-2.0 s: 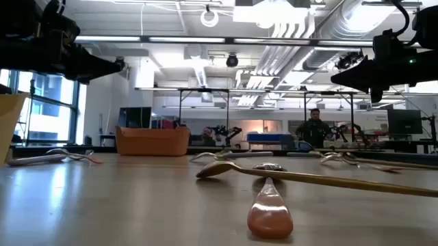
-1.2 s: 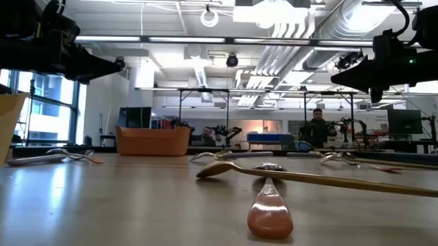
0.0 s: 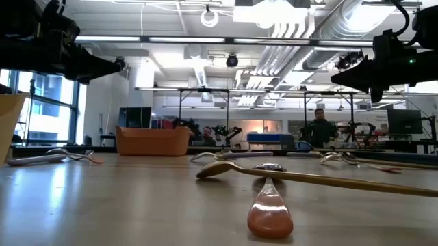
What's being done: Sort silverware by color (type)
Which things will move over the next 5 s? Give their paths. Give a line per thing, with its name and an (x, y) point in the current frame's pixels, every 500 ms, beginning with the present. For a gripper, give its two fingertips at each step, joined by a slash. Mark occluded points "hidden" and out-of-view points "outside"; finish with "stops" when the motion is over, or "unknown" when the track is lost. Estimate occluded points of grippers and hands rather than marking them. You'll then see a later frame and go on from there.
robot's left gripper: (120, 69)/(120, 69) (120, 55)/(120, 55) (119, 47)/(119, 47) stops
robot's right gripper: (332, 81)/(332, 81) (332, 69)/(332, 69) (337, 32)/(337, 32) (322, 23)/(322, 23) (294, 30)/(294, 30) (263, 33)/(263, 35) (245, 32)/(250, 52) (265, 30)/(267, 54) (283, 4)/(282, 11) outside/(284, 9) (317, 25)/(316, 59)

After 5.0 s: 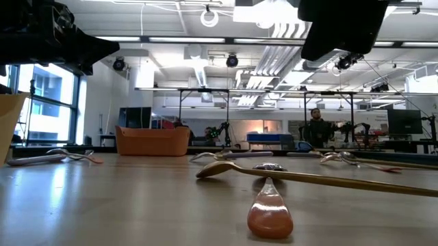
long gold spoon: (315, 178) (315, 178) (315, 178) (315, 178) (315, 178) (301, 173) (300, 141) (259, 92) (232, 85) (231, 60) (229, 34)
pink-handled silver spoon: (270, 203) (270, 203) (270, 203) (270, 203) (270, 203) (274, 196) (280, 194) stops
robot's left gripper: (119, 47)/(119, 47) (119, 50)/(119, 50) (119, 52)/(119, 52) (119, 53)/(119, 53) (119, 53)/(119, 53) (119, 53)/(119, 53) (119, 53)/(119, 53) (118, 50)/(118, 50) (117, 50)/(117, 49) (132, 53)/(131, 53) (153, 47)/(150, 41)
robot's right gripper: (317, 25)/(316, 59) (301, 33)/(297, 79) (290, 92)/(290, 122) (281, 124)/(288, 136) (306, 196)/(312, 193) (316, 200)/(317, 199) (300, 151)/(301, 152) (273, 105)/(273, 105) (229, 68)/(229, 68) (227, 40)/(227, 41) (227, 39)/(227, 39)

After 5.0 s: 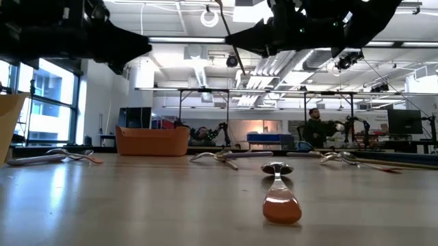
long gold spoon: (229, 34) (226, 29) (225, 25) (225, 21) (209, 18) (169, 58) (158, 110) hidden hidden hidden hidden
robot's left gripper: (153, 47)/(150, 41) (194, 20)/(192, 12) outside outside outside (174, 52)/(174, 52) (168, 113)/(168, 113) (162, 134)/(162, 134) (161, 133)/(161, 134) (165, 98)/(165, 99) (159, 55)/(159, 55)
robot's right gripper: (227, 39)/(227, 39) (219, 26)/(219, 26) (219, 10)/(219, 10) (219, 4)/(219, 5) (218, 27)/(220, 32) (227, 42)/(228, 43) (228, 47)/(228, 47) (228, 47)/(228, 47) (228, 47)/(228, 47) (233, 51)/(233, 51) (246, 74)/(247, 75)

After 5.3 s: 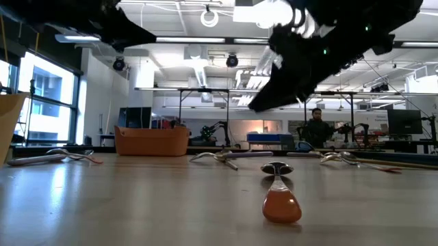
lavender-handled fork: (233, 155) (233, 155) (225, 141) (241, 114) (328, 47) hidden hidden hidden hidden hidden hidden
robot's left gripper: (155, 38)/(155, 38) (151, 34)/(151, 34) (151, 38)/(151, 38) (151, 39)/(151, 39) (151, 38)/(151, 38) (151, 39)/(151, 39) (149, 35)/(148, 34) (148, 36)/(148, 36) (149, 46)/(149, 46) (151, 65)/(151, 65) (148, 84)/(148, 84)
robot's right gripper: (251, 110)/(255, 113) (255, 152)/(262, 151) (254, 158)/(256, 157) (258, 120)/(259, 120) outside outside outside outside outside (305, 77)/(305, 77) (266, 93)/(266, 93)

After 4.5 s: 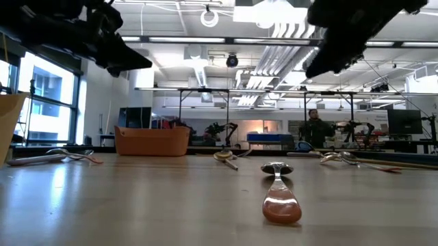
pink-handled silver spoon: (74, 156) (74, 156) (74, 156) (74, 156) (74, 156) (73, 156) (73, 155) (87, 87) (62, 14) hidden hidden
robot's left gripper: (151, 65)/(151, 65) (148, 84)/(148, 84) (154, 94)/(154, 94) (128, 97)/(128, 97) (105, 130)/(92, 129) (80, 162)/(65, 161) (80, 156)/(78, 156) (103, 89)/(103, 89) (42, 21)/(42, 20) outside outside
robot's right gripper: (305, 77)/(305, 77) (266, 93)/(266, 93) (256, 95)/(256, 95) (248, 61)/(248, 61) (252, 65)/(252, 65) (254, 64)/(254, 64) (252, 62)/(252, 62) (252, 57)/(252, 57) (252, 62)/(252, 62) (256, 76)/(256, 76) (261, 85)/(261, 85)

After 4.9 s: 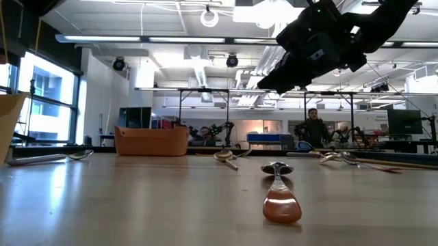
robot's left gripper: outside outside outside outside outside (174, 55)/(175, 55) (208, 70)/(208, 70) (200, 72)/(200, 72) (192, 87)/(192, 87) (190, 89)/(190, 89) (189, 89)/(189, 89)
robot's right gripper: (259, 85)/(259, 85) (264, 83)/(264, 83) (266, 85)/(266, 85) (267, 86)/(267, 86) (258, 84)/(258, 84) (245, 73)/(245, 73) (259, 103)/(262, 105) (250, 120)/(254, 122) (248, 144)/(254, 145) (248, 147)/(254, 150) (244, 145)/(250, 148)

